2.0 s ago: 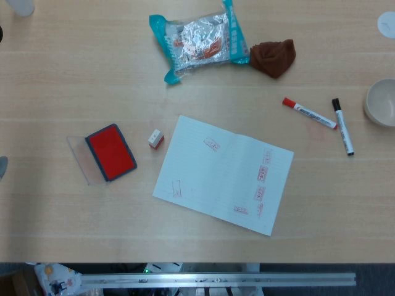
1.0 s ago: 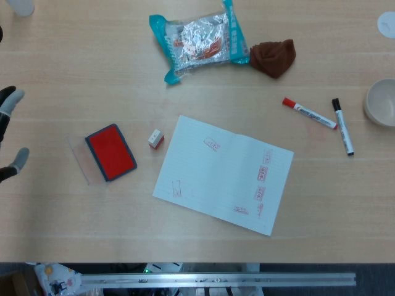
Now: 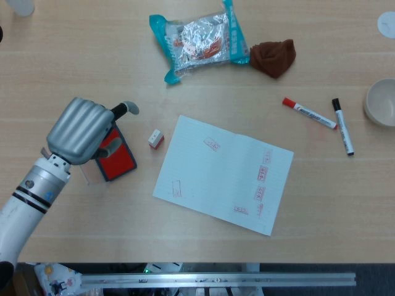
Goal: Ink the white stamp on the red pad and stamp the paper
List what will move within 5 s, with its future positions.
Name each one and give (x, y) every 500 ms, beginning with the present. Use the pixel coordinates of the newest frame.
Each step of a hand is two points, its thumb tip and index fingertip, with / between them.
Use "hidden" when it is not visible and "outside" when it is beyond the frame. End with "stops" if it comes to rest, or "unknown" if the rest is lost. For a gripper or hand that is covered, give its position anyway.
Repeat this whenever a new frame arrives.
grey five-fingered robot hand: (118, 141)/(136, 112) (135, 141)/(144, 129) (149, 146)/(164, 126) (159, 148)/(175, 121) (159, 146)/(172, 120) (154, 144)/(165, 119) (149, 143)/(158, 120) (150, 141)/(158, 119) (151, 141)/(159, 121) (152, 142)/(158, 126) (153, 142)/(157, 129)

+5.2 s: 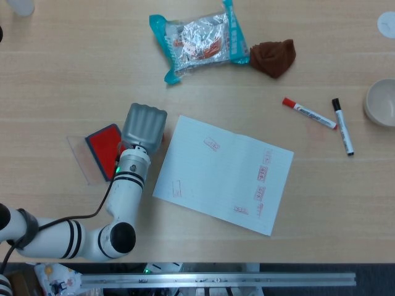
grey five-fingered robot hand: (153, 142)/(157, 129) (153, 142)/(157, 129) (154, 142)/(158, 130) (155, 142)/(160, 131) (162, 145)/(168, 134) (172, 153)/(180, 142) (158, 156)/(167, 145) (122, 153)/(131, 142) (111, 155)/(120, 144) stops

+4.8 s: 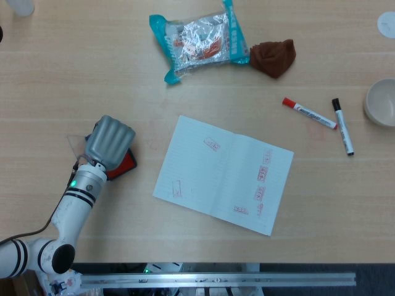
grey five-fingered robot hand: (114, 155)/(122, 144) (114, 154)/(123, 144) (115, 150)/(125, 139) (144, 161)/(154, 151) (167, 169)/(177, 159) (173, 169)/(184, 159) (173, 169)/(184, 159) (175, 168)/(186, 158) (177, 168)/(187, 158) (176, 167)/(186, 157) (168, 159)/(178, 149)

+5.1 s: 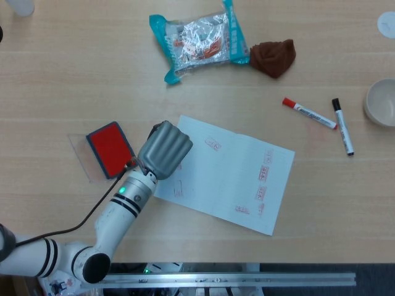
grey five-fingered robot hand: (165, 156)/(176, 146) (150, 150)/(160, 140) (142, 145)/(152, 135) (142, 145)/(152, 135) (142, 146)/(153, 135) (140, 147)/(153, 134) (140, 149)/(155, 132) (128, 143)/(141, 123) (90, 132)/(99, 112) (36, 142)/(40, 121) (12, 159)/(15, 137)

